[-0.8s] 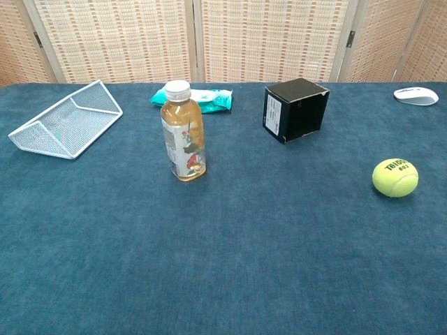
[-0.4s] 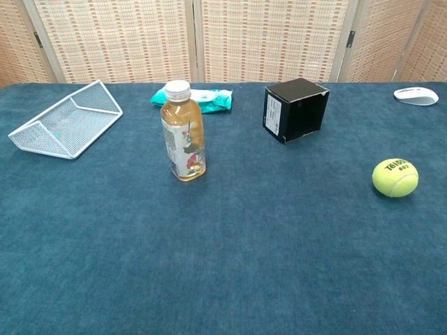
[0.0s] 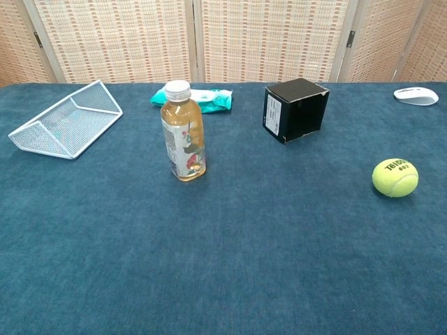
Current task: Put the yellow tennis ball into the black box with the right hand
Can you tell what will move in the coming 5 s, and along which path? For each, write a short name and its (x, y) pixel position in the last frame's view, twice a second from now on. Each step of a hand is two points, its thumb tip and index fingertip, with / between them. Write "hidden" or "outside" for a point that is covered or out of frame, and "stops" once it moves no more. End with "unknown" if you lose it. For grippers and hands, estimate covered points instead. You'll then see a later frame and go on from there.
yellow tennis ball: (395, 178) (395, 178) (395, 178) (395, 174) (394, 174) (389, 171) (382, 165) (377, 156) (373, 149) (360, 140) (344, 131)
right robot hand: outside (446, 202)/(443, 204) (422, 199)/(418, 202) (430, 197)/(425, 199) (430, 198)/(425, 201) (422, 193)/(417, 196) (409, 186)/(405, 189) (396, 178)/(392, 181) (388, 171)/(384, 174) (374, 164)/(371, 168) (353, 157)/(351, 161)

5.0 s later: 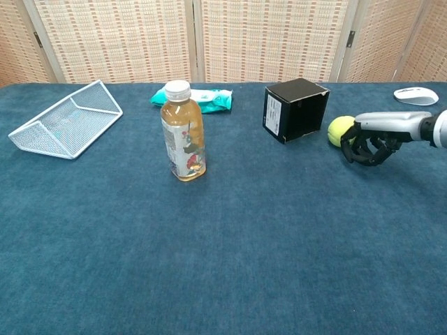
yellow tennis ball: (344, 131) (335, 127) (328, 124) (325, 123) (323, 123) (323, 125) (314, 120) (301, 115) (290, 112) (295, 114) (295, 114)
right robot hand: (353, 157)/(351, 161) (342, 151)/(339, 155) (331, 145)/(328, 150) (336, 141)/(333, 145) (341, 138)/(339, 142) (345, 140)/(342, 144) (341, 137)/(329, 141) (340, 144)/(313, 121) (342, 150)/(309, 116) (340, 150)/(309, 117) (335, 150)/(305, 118)

